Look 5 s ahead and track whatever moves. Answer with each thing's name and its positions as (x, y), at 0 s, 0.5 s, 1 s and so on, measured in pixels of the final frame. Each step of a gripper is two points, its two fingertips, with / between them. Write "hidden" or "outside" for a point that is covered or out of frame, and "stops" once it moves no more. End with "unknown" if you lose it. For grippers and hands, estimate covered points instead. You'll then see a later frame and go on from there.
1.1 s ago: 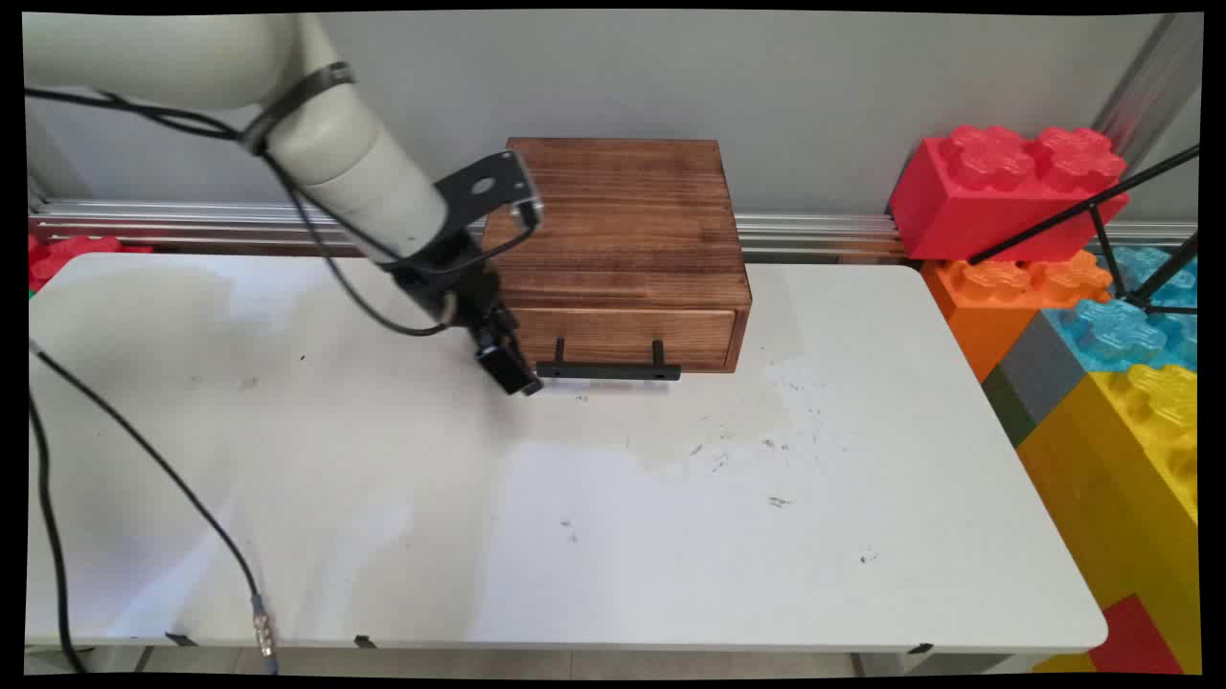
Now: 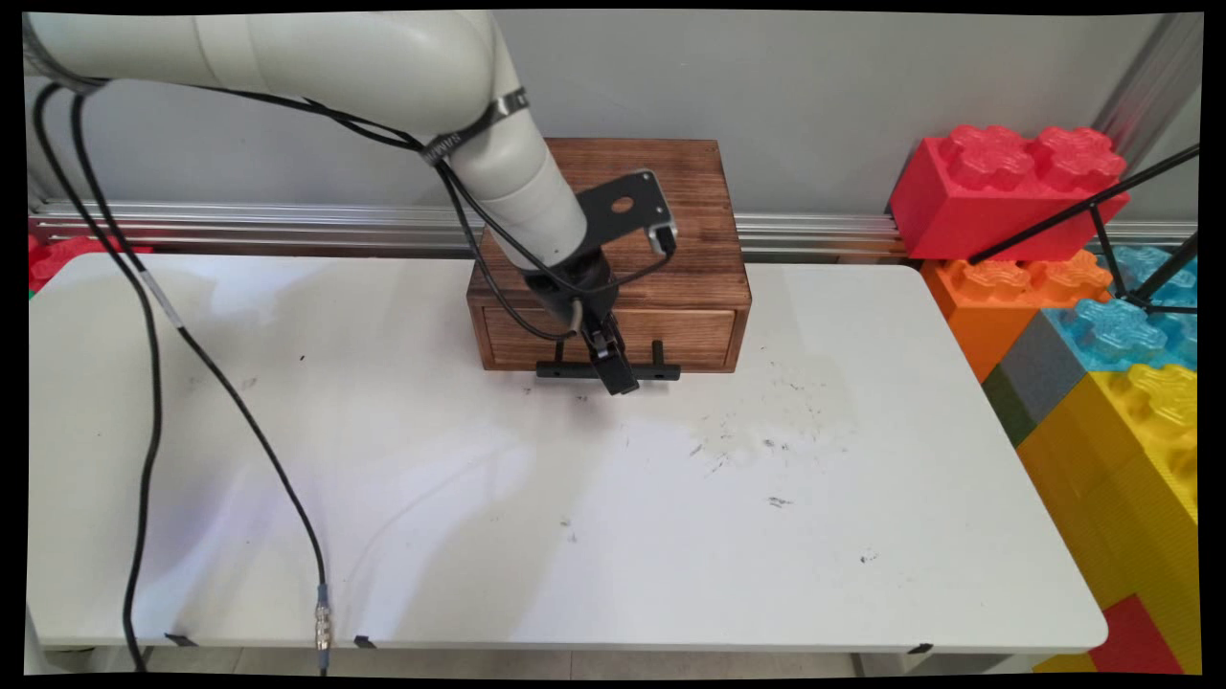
wooden drawer with black handle: (611, 260) (611, 260) (611, 260) (611, 260) (611, 261) (611, 263) (611, 274) (611, 292) (611, 315) (611, 340) (612, 360)
blue snack packet: hidden hidden hidden hidden hidden hidden hidden (619, 316) (619, 338) (619, 361) (619, 381)
robot gripper: (628, 389)/(609, 335) (622, 401)/(606, 345) (617, 413)/(603, 355) (611, 425)/(599, 364) (607, 434)/(598, 370) (609, 442)/(598, 376) (609, 461)/(596, 392) (604, 490)/(592, 417) (602, 525)/(591, 448) (600, 560)/(590, 480) (597, 591)/(587, 507)

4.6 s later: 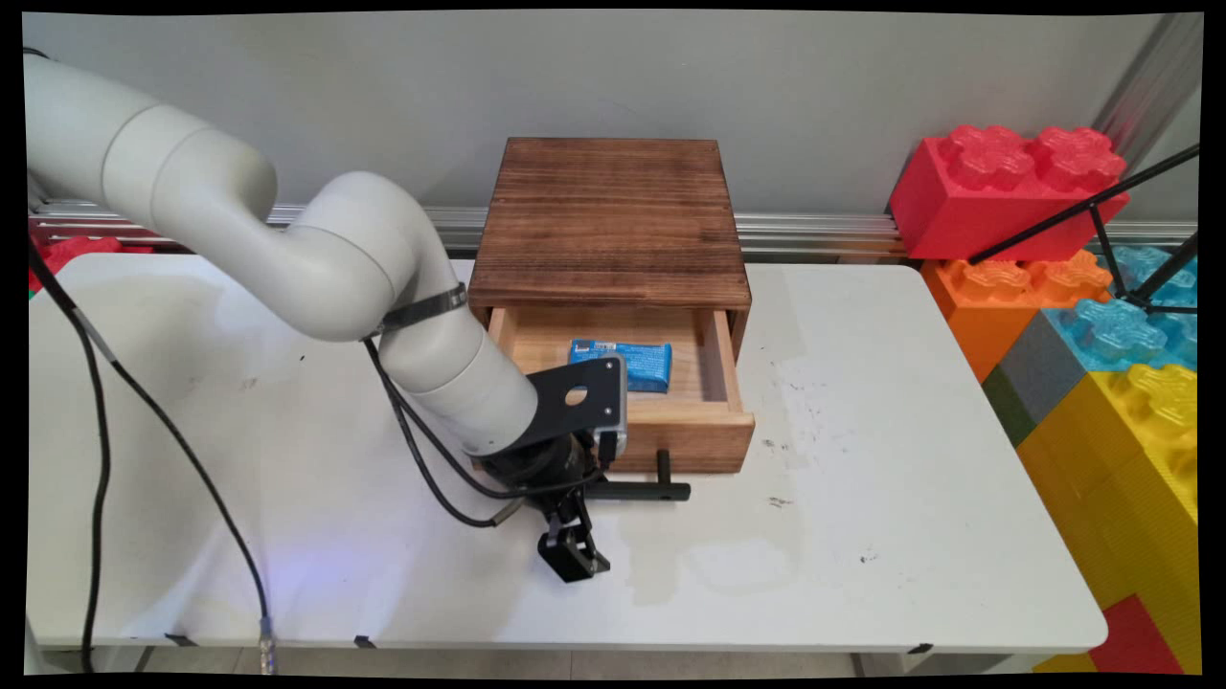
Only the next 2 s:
wooden drawer with black handle: (611, 344) (612, 363) (613, 381) (613, 395) (613, 402)
blue snack packet: (619, 366) (619, 384) (619, 402) (619, 416) (619, 423)
robot gripper: (600, 566)/(590, 486) (596, 597)/(587, 513) (592, 627)/(584, 538) (584, 649)/(581, 557) (580, 656)/(577, 565)

